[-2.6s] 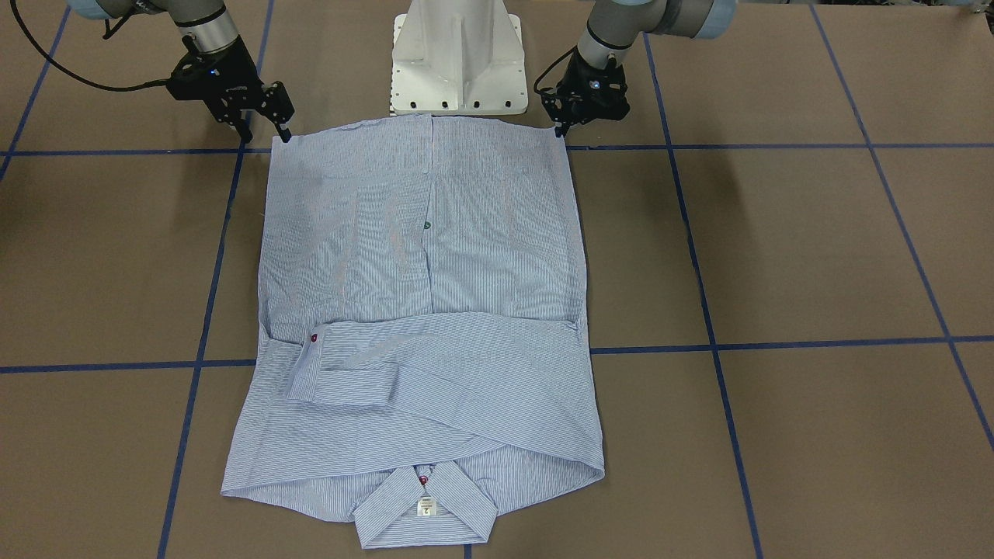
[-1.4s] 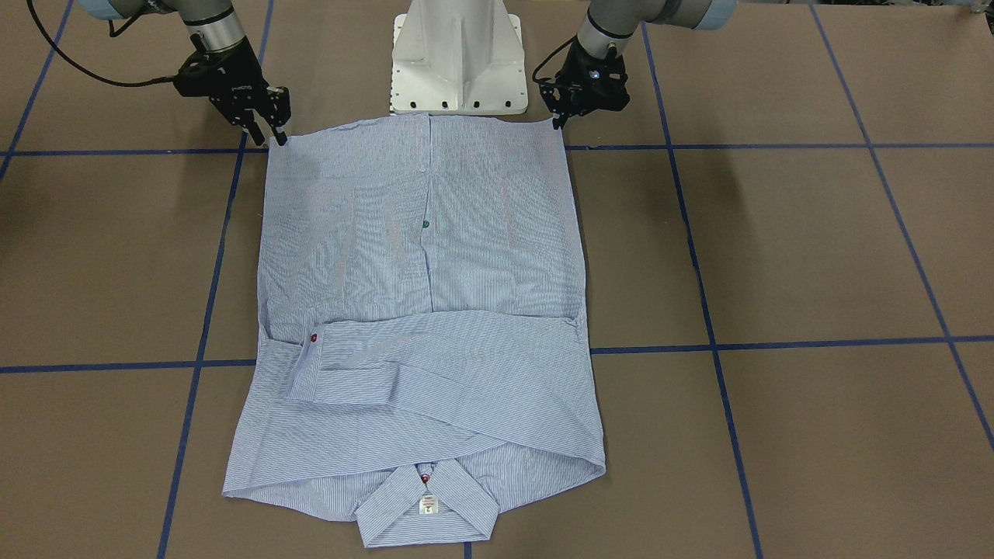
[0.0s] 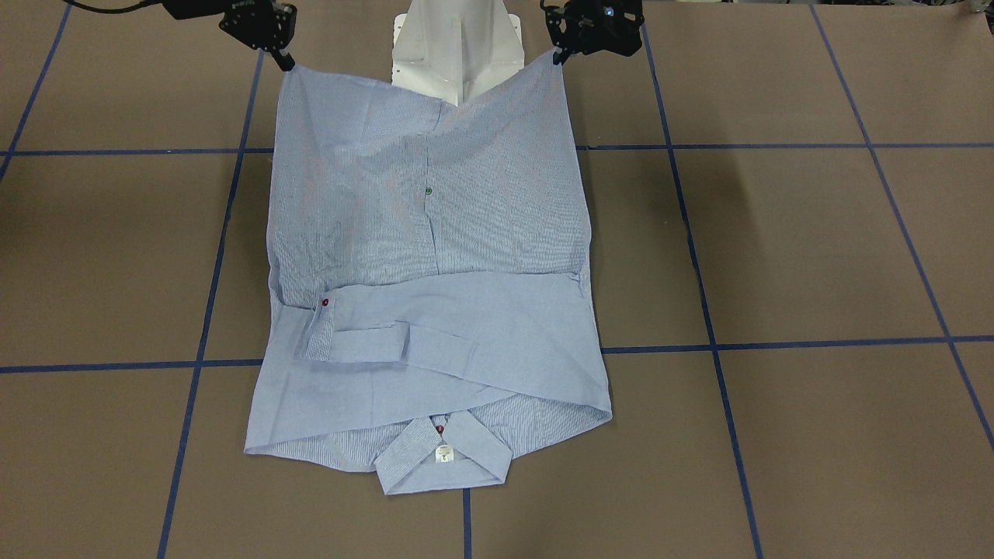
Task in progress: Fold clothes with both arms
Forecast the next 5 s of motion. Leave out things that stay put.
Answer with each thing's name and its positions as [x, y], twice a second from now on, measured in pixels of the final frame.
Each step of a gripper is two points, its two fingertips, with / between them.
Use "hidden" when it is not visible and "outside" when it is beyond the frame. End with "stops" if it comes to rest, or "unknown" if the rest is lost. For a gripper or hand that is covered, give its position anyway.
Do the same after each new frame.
light blue striped shirt: [430, 281] [436, 221] [440, 218] [444, 249] [447, 279] [445, 288] [443, 292] stops
robot's left gripper: [557, 60]/[557, 60] outside [575, 107]/[575, 107] [600, 169]/[599, 168] [608, 242]/[607, 242] [613, 316]/[612, 316] [619, 339]/[619, 338] [628, 340]/[615, 339] [661, 305]/[612, 288] [653, 260]/[608, 239] [617, 237]/[575, 218]
robot's right gripper: [291, 70]/[290, 70] outside [259, 89]/[258, 89] [246, 159]/[245, 159] [275, 227]/[274, 227] [257, 286]/[255, 286] [241, 303]/[239, 303] [247, 310]/[230, 307] [264, 294]/[202, 290] [266, 284]/[202, 283] [267, 284]/[203, 283]

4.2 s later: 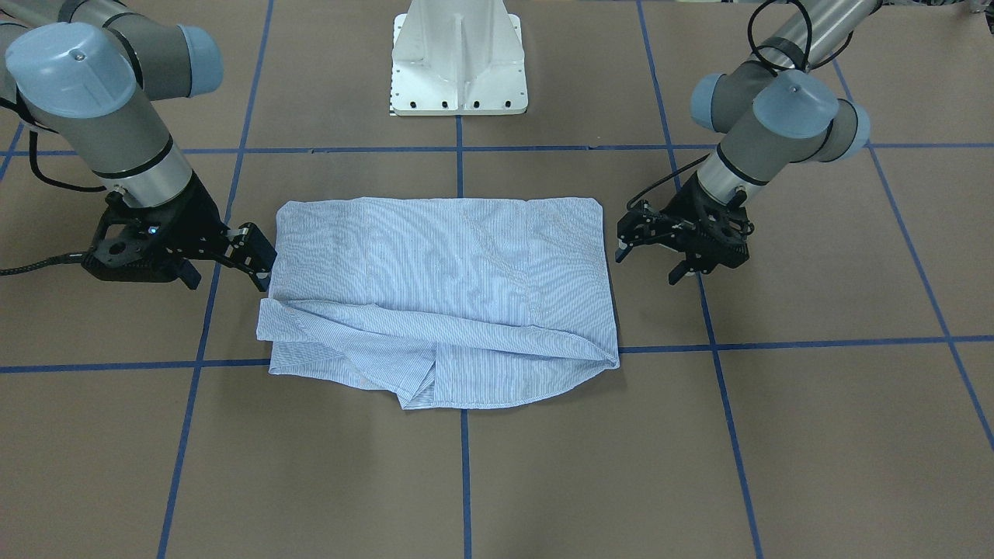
light blue striped shirt: [443, 297] [443, 297] [443, 297] [443, 297] [443, 297] [458, 301] [500, 316] [542, 330] [563, 344] [568, 357] [570, 362]
robot's left gripper: [666, 280]/[618, 259] [633, 247]/[590, 228] [609, 230]/[567, 212] [599, 221]/[558, 203] [591, 219]/[561, 207] [592, 206]/[591, 206] [650, 226]/[648, 226] [711, 340]/[709, 340] [713, 442]/[711, 441] [741, 441]/[695, 427] [769, 384]/[709, 361]
robot's right gripper: [265, 287]/[201, 286] [267, 284]/[203, 283] [267, 284]/[203, 282] [267, 284]/[203, 282] [268, 282]/[204, 281] [268, 281]/[204, 280] [271, 280]/[207, 279] [281, 273]/[218, 273] [301, 257]/[238, 258] [353, 254]/[293, 253] [454, 255]/[392, 250]

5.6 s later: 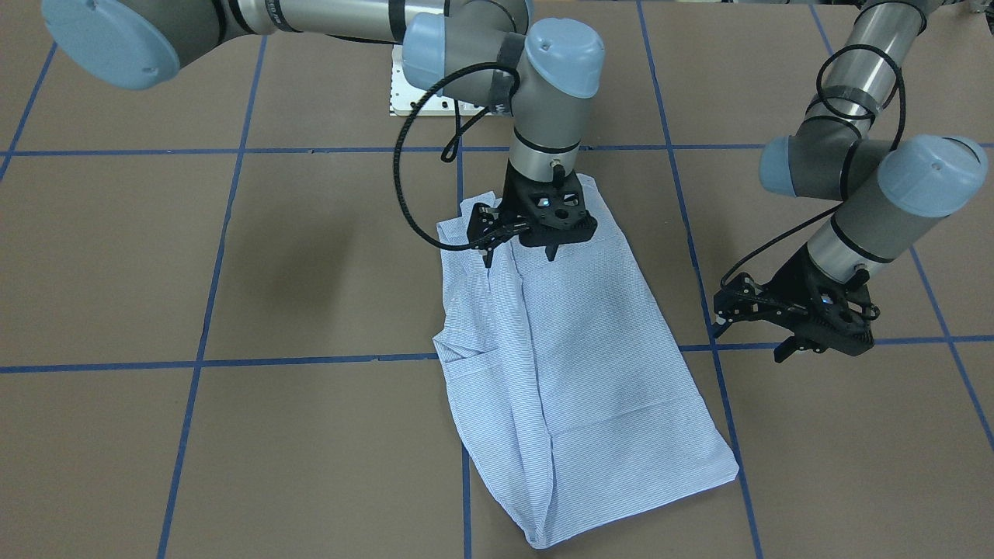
robot's left gripper: [772, 357]/[715, 334] [771, 344]/[715, 320] [769, 341]/[714, 317] [768, 340]/[713, 316] [766, 339]/[711, 314] [765, 339]/[710, 314] [764, 339]/[710, 314] [731, 309]/[678, 290] [664, 227]/[617, 213] [622, 194]/[581, 193] [612, 196]/[575, 198]
robot's right gripper: [546, 258]/[488, 264] [558, 248]/[515, 260] [530, 242]/[497, 254] [513, 248]/[484, 260] [500, 255]/[471, 267] [449, 285]/[416, 300] [393, 290]/[351, 308] [415, 278]/[357, 296] [423, 270]/[365, 280] [425, 258]/[370, 260] [426, 257]/[371, 259]

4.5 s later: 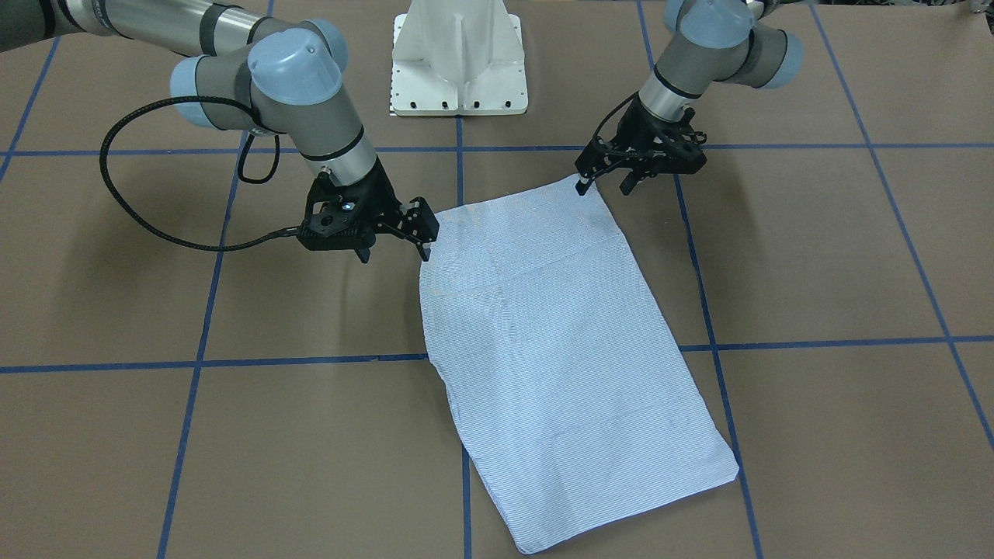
robot's left gripper: [621, 194]/[580, 193] [612, 196]/[575, 198] [603, 194]/[573, 195] [594, 191]/[569, 192] [581, 190]/[577, 191] stops
robot's right gripper: [425, 258]/[370, 260] [426, 257]/[371, 259] [427, 256]/[371, 258] [427, 256]/[372, 258] [436, 249]/[383, 248] [460, 226]/[416, 212] [473, 222]/[434, 204] [491, 236]/[453, 216] stops

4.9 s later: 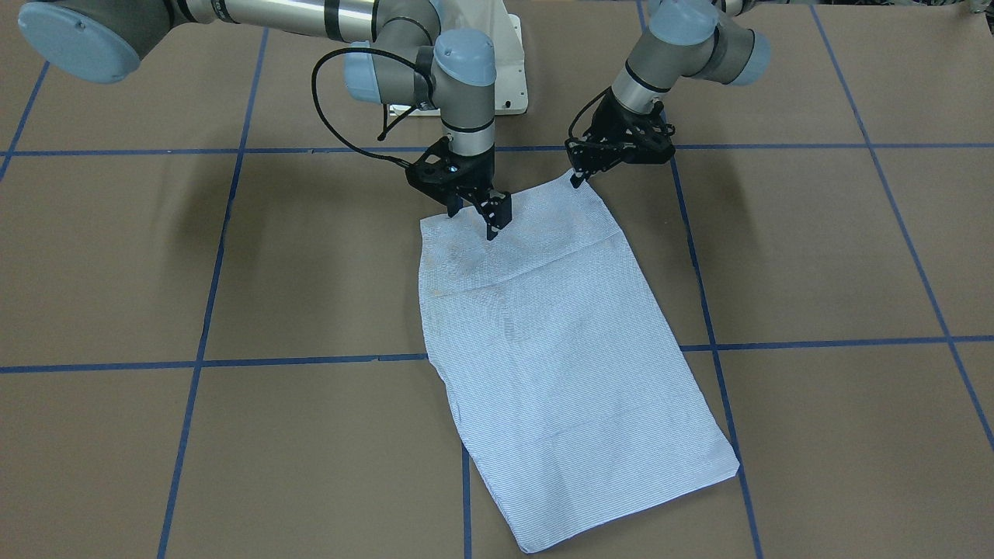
light blue striped shirt: [564, 362] [565, 362] [565, 362] [543, 326] [502, 260] [487, 239] [489, 247] [491, 255] [492, 265] [494, 275] [496, 282]
robot's left gripper: [576, 186]/[575, 186] [576, 186]/[575, 186] [576, 186]/[575, 186] [565, 172]/[564, 172] [542, 119]/[541, 119] [519, 59]/[518, 59] [527, 86]/[526, 86] [567, 141]/[566, 140] [594, 213]/[593, 213] [603, 261]/[602, 261] [607, 280]/[606, 280]
robot's right gripper: [490, 238]/[455, 217] [493, 238]/[467, 222] [486, 230]/[484, 228] [477, 216]/[475, 215] [435, 139]/[432, 138] [420, 81]/[417, 80] [427, 120]/[425, 120] [445, 176]/[442, 175] [472, 254]/[470, 253] [474, 294]/[471, 293] [493, 311]/[489, 311]

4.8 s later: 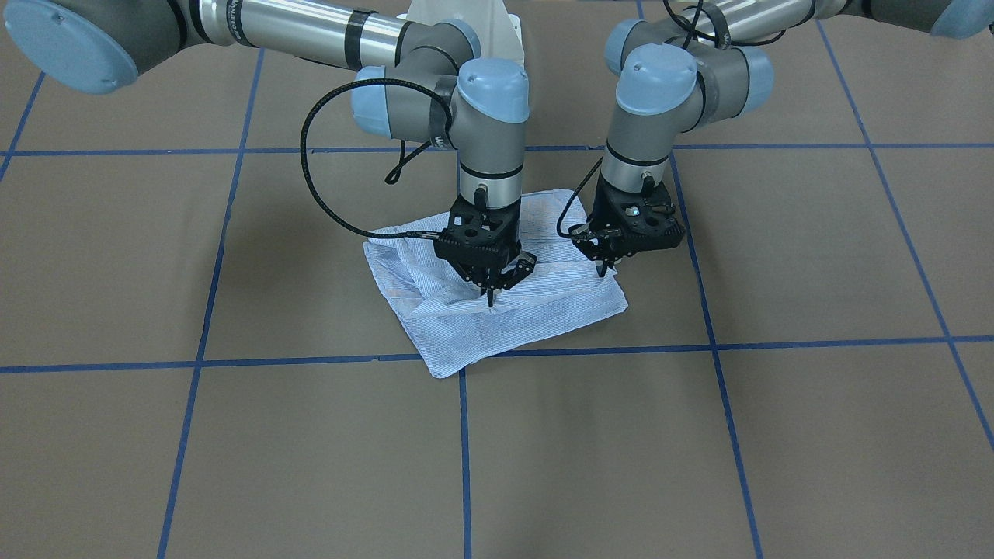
robot's left gripper: [604, 274]/[602, 274] [614, 286]/[612, 287] [642, 285]/[604, 285] [729, 275]/[668, 261] [866, 265]/[798, 242] outside/[941, 217] outside/[992, 195] outside outside outside outside
robot's right gripper: [489, 304]/[486, 304] [500, 320]/[487, 317] [532, 319]/[479, 310] [491, 305]/[427, 297] [299, 278]/[228, 281] [45, 253]/outside outside outside outside stops

